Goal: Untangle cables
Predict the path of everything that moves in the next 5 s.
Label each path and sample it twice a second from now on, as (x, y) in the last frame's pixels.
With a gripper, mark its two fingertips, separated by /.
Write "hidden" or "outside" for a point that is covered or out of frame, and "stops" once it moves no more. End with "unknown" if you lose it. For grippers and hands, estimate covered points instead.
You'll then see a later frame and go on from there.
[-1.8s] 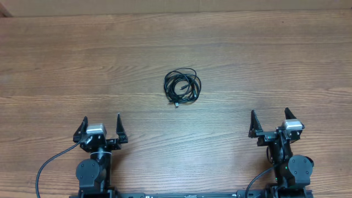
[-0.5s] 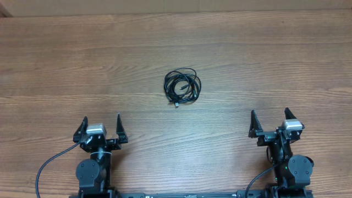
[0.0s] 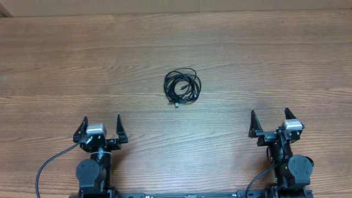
robot's left gripper: (88, 118)/(117, 115) (88, 118)/(117, 115) (88, 118)/(117, 115) (88, 118)/(117, 115) (88, 118)/(117, 115) (88, 118)/(117, 115) (88, 118)/(117, 115) (94, 116)/(123, 115) (108, 106)/(135, 117) (111, 92)/(139, 93) (124, 97)/(146, 88)
robot's right gripper: (254, 111)/(284, 109) (254, 111)/(284, 109) (254, 111)/(284, 109) (254, 111)/(284, 109) (254, 111)/(284, 109) (254, 111)/(284, 109) (254, 111)/(284, 109) (253, 111)/(283, 108) (236, 124)/(259, 107) (245, 104)/(270, 98) (205, 84)/(219, 91)

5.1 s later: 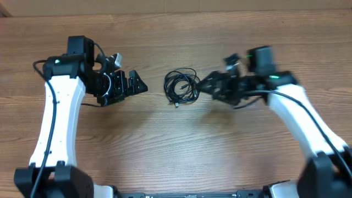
black cable with silver plugs: (183, 86) (183, 86) (180, 84) (177, 79) (171, 62) (174, 58) (186, 73) (188, 85) (188, 85) (191, 81) (197, 76)
thin black USB cable: (183, 88) (183, 88) (181, 88) (179, 87) (176, 84) (178, 85) (191, 90) (207, 88) (217, 86) (220, 85) (223, 84)
coiled black cable: (182, 89) (182, 89) (181, 89) (180, 89) (178, 90) (177, 95) (180, 103) (183, 104) stops
robot's left gripper: (125, 99)/(147, 89) (125, 100)/(147, 90) (125, 100)/(147, 91) (128, 100)/(150, 91) (138, 96)/(159, 87) (139, 93)/(159, 83) (138, 95)/(158, 84) (140, 97)/(162, 88) (134, 99)/(158, 91) stops
robot's right gripper: (194, 89)/(211, 96) (176, 88)/(192, 91) (180, 88)/(191, 90) (178, 84)/(178, 84) (160, 56)/(160, 56) (184, 10)/(184, 10) (235, 44)/(239, 48) (221, 61)/(248, 75) (205, 86)/(225, 94) (210, 100)/(210, 100) (221, 15)/(221, 15)

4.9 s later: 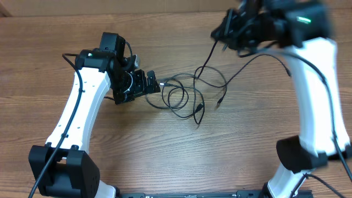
black cable with silver plugs: (193, 77) (214, 70) (226, 61) (229, 55) (229, 54) (229, 54) (233, 56) (230, 54) (197, 39) (164, 26) (105, 22)
coiled black cable: (183, 101) (189, 106) (191, 109) (191, 110) (191, 110) (191, 110) (189, 108) (186, 106) (184, 105) stops
robot's left gripper: (134, 98)/(159, 90) (143, 97)/(166, 90) (152, 94)/(172, 89) (178, 83)/(194, 92) (168, 68)/(185, 81) (183, 77)/(195, 93) (187, 88)/(187, 88) (186, 40)/(186, 40) outside outside outside
robot's right gripper: (215, 32)/(215, 32) outside outside outside outside outside outside outside/(320, 24) outside/(324, 23) (262, 23)/(288, 42) (252, 30)/(278, 45)

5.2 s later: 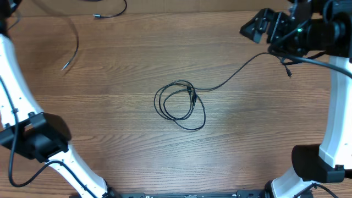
black cable with silver plugs: (74, 23) (57, 48) (56, 48) (56, 48) (56, 47) (65, 34) stops
robot's left gripper: outside (25, 42)/(40, 25) (58, 83)/(73, 70) (71, 81)/(80, 75) (80, 67)/(80, 67) (73, 25)/(79, 10) (69, 56)/(85, 39) (143, 46)/(164, 42) (192, 72)/(211, 83) (200, 80)/(212, 91) (201, 82)/(203, 84)
robot's right gripper: (241, 34)/(269, 46) (223, 42)/(253, 50) (214, 61)/(243, 67) (213, 62)/(242, 68) (213, 64)/(243, 71) (213, 64)/(243, 71) (221, 61)/(251, 69) (286, 49)/(315, 67) (298, 48)/(329, 66) stops

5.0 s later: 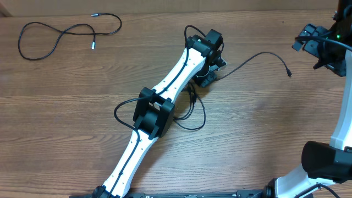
thin black USB cable: (220, 82) (213, 74) (181, 56) (167, 35) (167, 35) (124, 46) (113, 45) (107, 66) (102, 86) (97, 89) (92, 93)
coiled black cable: (183, 105) (184, 103) (193, 91) (197, 83) stops
robot's left gripper: (201, 82)/(203, 84) (205, 64)/(205, 64) outside outside outside outside outside (107, 26)/(107, 26) (66, 55)/(66, 55) (20, 73)/(24, 71) (26, 98)/(44, 86)

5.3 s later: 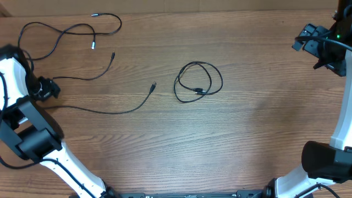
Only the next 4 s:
thin black USB cable: (89, 95) (89, 95) (89, 95) (86, 95) (69, 88) stops
robot's left gripper: (36, 115)/(56, 100) (39, 112)/(55, 97) (43, 112)/(57, 99) (40, 113)/(41, 112) (12, 92)/(12, 91) (8, 93)/(16, 85) (60, 68)/(70, 60) (90, 58)/(90, 58) (94, 65)/(95, 65)

